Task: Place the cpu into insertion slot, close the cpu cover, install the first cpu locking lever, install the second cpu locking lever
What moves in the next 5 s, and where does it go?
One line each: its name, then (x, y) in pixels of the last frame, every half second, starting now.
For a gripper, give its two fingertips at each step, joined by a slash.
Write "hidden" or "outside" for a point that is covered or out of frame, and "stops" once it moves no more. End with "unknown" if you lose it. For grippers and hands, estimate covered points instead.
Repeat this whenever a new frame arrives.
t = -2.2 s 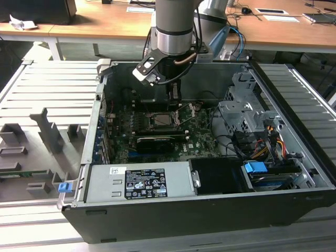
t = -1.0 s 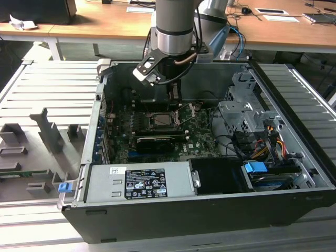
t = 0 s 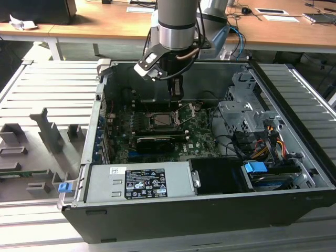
gripper: (173, 108)/(173, 108) (176, 108)/(176, 108) (177, 108)/(177, 108) (181, 108)/(181, 108) (184, 108)/(184, 108) (185, 108)/(185, 108) (186, 108)/(186, 108) (188, 108)/(188, 108) (189, 108)/(189, 108) (190, 108)/(190, 108) (192, 108)/(192, 108)

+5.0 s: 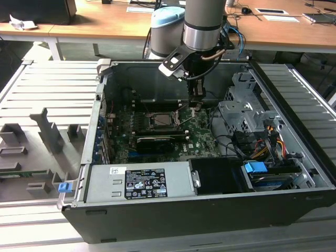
gripper: (192, 108)/(192, 108) (193, 108)/(193, 108) (195, 108)/(195, 108) (196, 108)/(196, 107) (196, 108)/(196, 107) (197, 108)/(197, 107) (197, 108)/(197, 107) stops

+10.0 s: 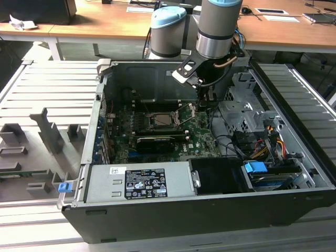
gripper: (201, 112)/(201, 112) (201, 113)/(200, 112) (200, 113)/(200, 113) (199, 112)/(199, 111) (195, 112)/(195, 112) (192, 112)/(192, 112) (191, 112)/(191, 112) stops

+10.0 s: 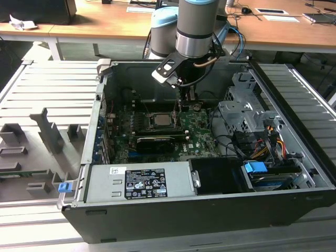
metal CPU socket cover: (177, 111) (177, 111) (176, 111) (176, 111) (176, 111) (176, 111) (173, 112) (169, 116) (164, 120) stops
gripper: (184, 112)/(184, 112) (184, 112)/(184, 112) (183, 112)/(183, 112) (183, 112)/(183, 112) (183, 112)/(183, 112) (182, 112)/(182, 112) (181, 112)/(181, 112) (177, 113)/(177, 113) stops

